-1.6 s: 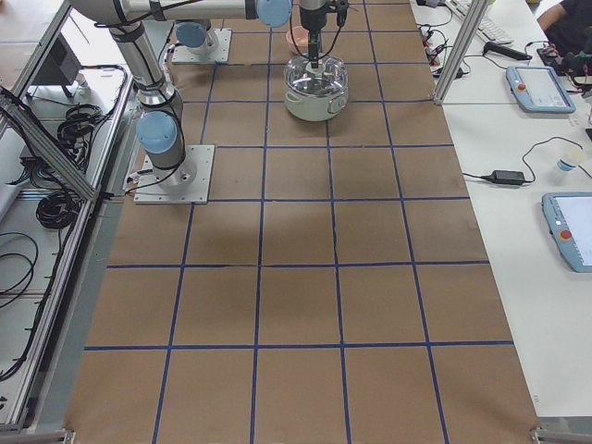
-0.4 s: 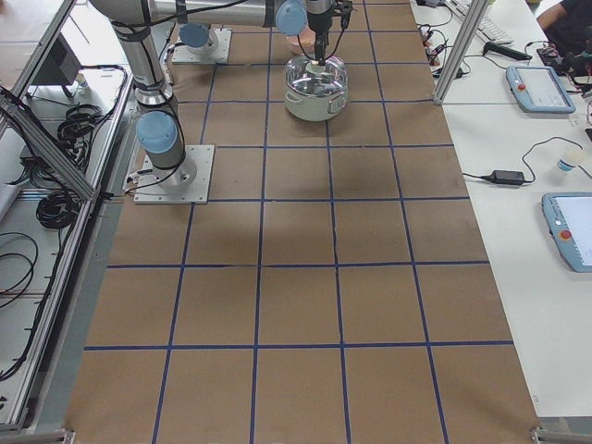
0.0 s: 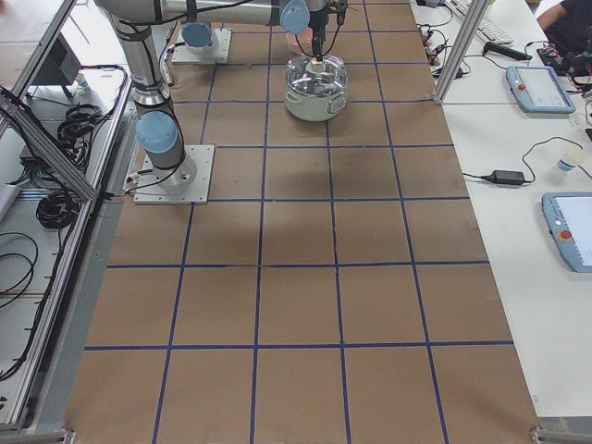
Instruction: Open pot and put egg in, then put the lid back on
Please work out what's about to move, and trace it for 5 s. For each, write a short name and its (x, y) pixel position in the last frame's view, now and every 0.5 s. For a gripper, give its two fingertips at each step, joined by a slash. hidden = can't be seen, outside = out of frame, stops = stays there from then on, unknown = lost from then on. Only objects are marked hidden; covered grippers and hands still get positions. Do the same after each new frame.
glass pot lid: (316, 73) (316, 73) (316, 73) (320, 72) (324, 71) (330, 71) (332, 74) (331, 75) (327, 73) (326, 75) (325, 78)
robot's left gripper: (300, 3)/(300, 13) (300, 23)/(301, 34) (302, 27)/(304, 38) (301, 33)/(305, 43) (303, 35)/(306, 45) (303, 36)/(307, 46) (303, 40)/(306, 50) (302, 43)/(305, 52) (303, 46)/(305, 51) (307, 40)/(309, 45) (320, 24)/(322, 30)
robot's right gripper: (321, 44)/(319, 62) (318, 53)/(316, 70) (317, 56)/(316, 70) (316, 60)/(316, 70) (320, 57)/(321, 66) (330, 56)/(329, 65) (339, 65)/(338, 75) (330, 58)/(328, 68) (327, 57)/(325, 67) (328, 63)/(327, 73) (327, 66)/(326, 75)

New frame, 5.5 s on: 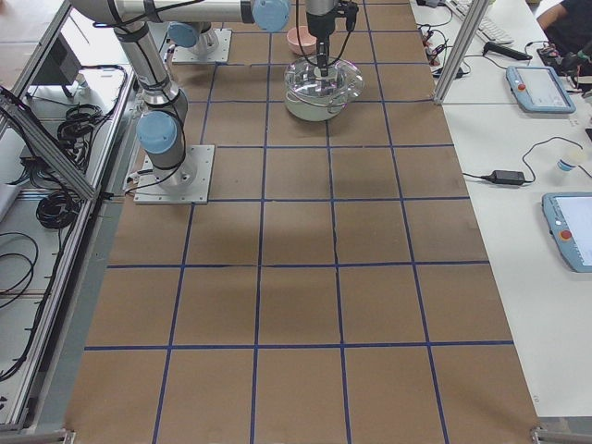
glass pot lid: (325, 80) (324, 81) (323, 81) (323, 81) (322, 81) (322, 77) (322, 72) (323, 68) (320, 68) (316, 69) (313, 70)
robot's left gripper: (327, 32)/(327, 38) (320, 49)/(318, 56) (321, 64)/(318, 71) (321, 66)/(319, 73) (327, 54)/(324, 65) (328, 15)/(327, 26) outside outside outside stops
robot's right gripper: (326, 65)/(325, 75) (325, 65)/(324, 75) (325, 65)/(324, 75) (324, 66)/(323, 76) (323, 66)/(322, 76) (325, 59)/(324, 69) (327, 48)/(327, 58) (324, 52)/(323, 61) (321, 53)/(319, 61) (317, 52)/(315, 61) (315, 56)/(313, 64)

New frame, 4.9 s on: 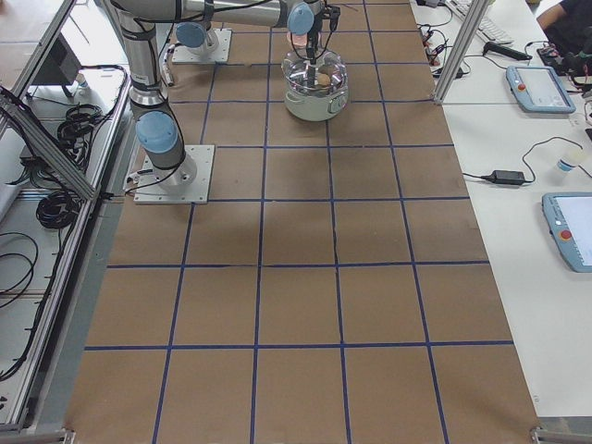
robot's right gripper: (315, 56)/(313, 64) (315, 56)/(314, 64) (316, 55)/(314, 64) (316, 55)/(315, 64) (319, 54)/(317, 63) (319, 54)/(318, 63) (319, 54)/(318, 63) (319, 53)/(318, 63) (319, 55)/(318, 65) (329, 53)/(327, 64) (329, 59)/(327, 71)

